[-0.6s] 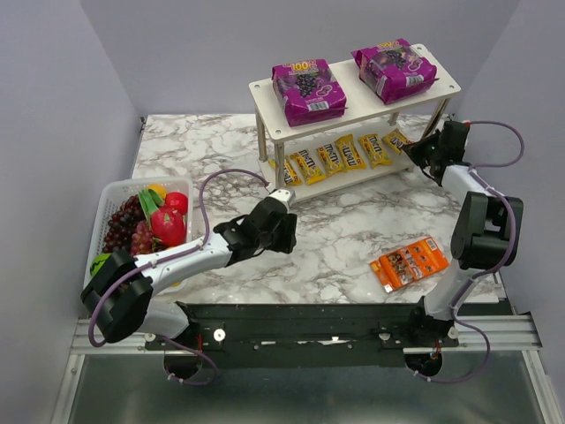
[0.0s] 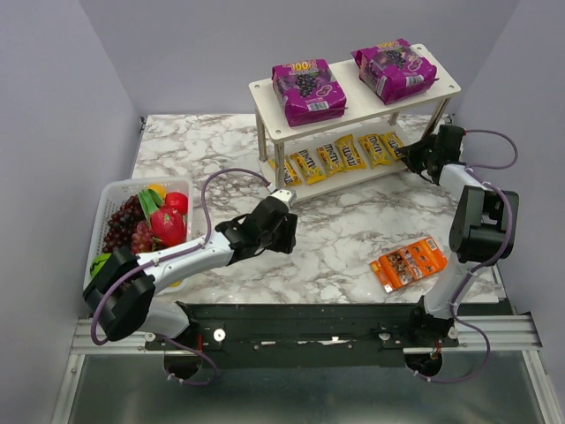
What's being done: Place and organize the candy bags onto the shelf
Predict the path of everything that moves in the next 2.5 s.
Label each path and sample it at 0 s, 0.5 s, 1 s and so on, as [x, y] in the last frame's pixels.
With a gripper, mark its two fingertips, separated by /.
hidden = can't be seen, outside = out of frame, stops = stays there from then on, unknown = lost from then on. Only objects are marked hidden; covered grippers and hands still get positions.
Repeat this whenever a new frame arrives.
robot's left gripper: [280, 238]/[295, 242] [280, 238]/[295, 242] [279, 237]/[294, 242] [268, 224]/[294, 232] [238, 191]/[270, 194] [227, 175]/[262, 179]
robot's right gripper: [399, 151]/[402, 158] [400, 163]/[400, 163] [400, 155]/[402, 161] [402, 157]/[411, 177] [404, 187]/[423, 202] [405, 194]/[424, 208]

